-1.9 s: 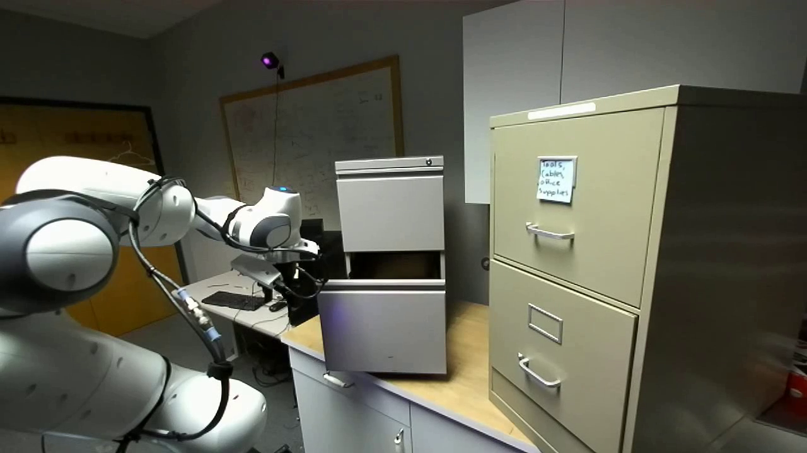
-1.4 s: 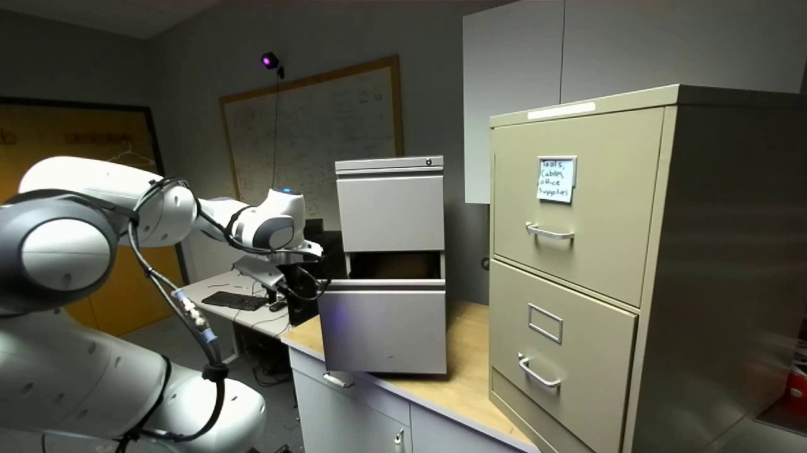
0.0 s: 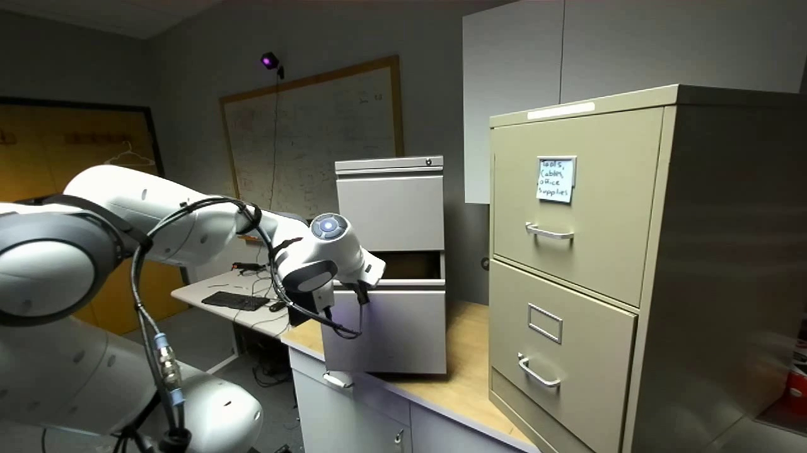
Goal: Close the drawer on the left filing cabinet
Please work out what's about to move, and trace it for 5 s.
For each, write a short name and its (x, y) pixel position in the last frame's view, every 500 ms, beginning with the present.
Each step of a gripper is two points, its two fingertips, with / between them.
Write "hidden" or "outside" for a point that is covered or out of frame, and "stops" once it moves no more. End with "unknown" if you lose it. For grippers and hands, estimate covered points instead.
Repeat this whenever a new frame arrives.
gripper: (365, 297)/(364, 297) (372, 268)/(372, 267) (379, 268)/(379, 268) (379, 279)/(379, 279) (378, 290)/(378, 289) (376, 287)/(376, 287) (370, 287)/(370, 287) (372, 281)/(372, 281) (371, 258)/(371, 258) (369, 265)/(369, 265) (365, 281)/(365, 281)

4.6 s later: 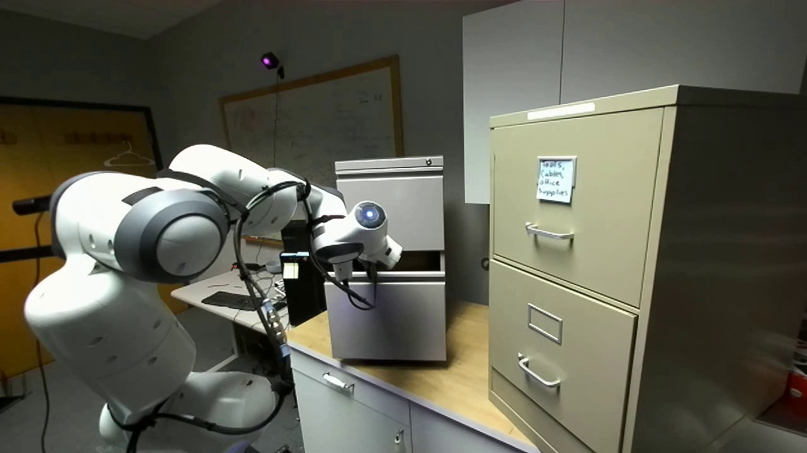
light gray metal drawer: (387, 312) (387, 312) (387, 312) (387, 312) (387, 312) (389, 307) (392, 303) (393, 299) stops
gripper: (369, 268)/(369, 268) (363, 286)/(363, 286) (353, 298)/(353, 298) (369, 315)/(369, 314) (382, 287)/(382, 287) (390, 279)/(390, 279) (396, 274)/(396, 274) (401, 267)/(401, 267) (404, 261)/(404, 261) (409, 249)/(409, 249) (409, 249)/(409, 249)

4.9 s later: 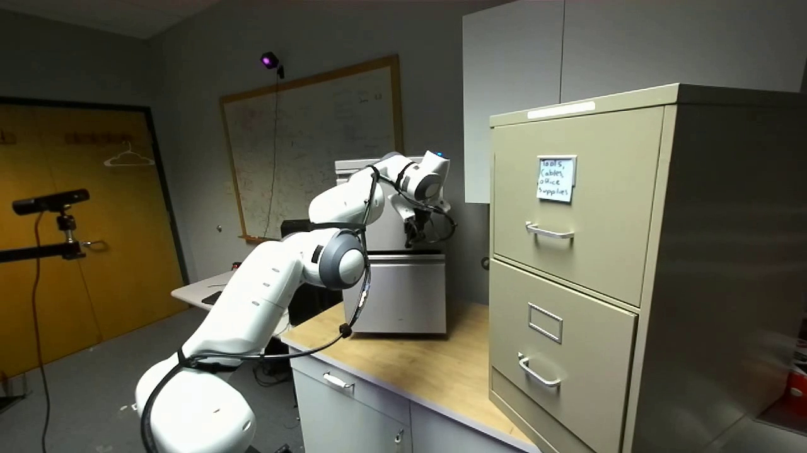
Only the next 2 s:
gripper: (409, 249)/(409, 248) (412, 253)/(412, 253) (426, 246)/(426, 245) (437, 252)/(437, 252) (421, 270)/(420, 270)

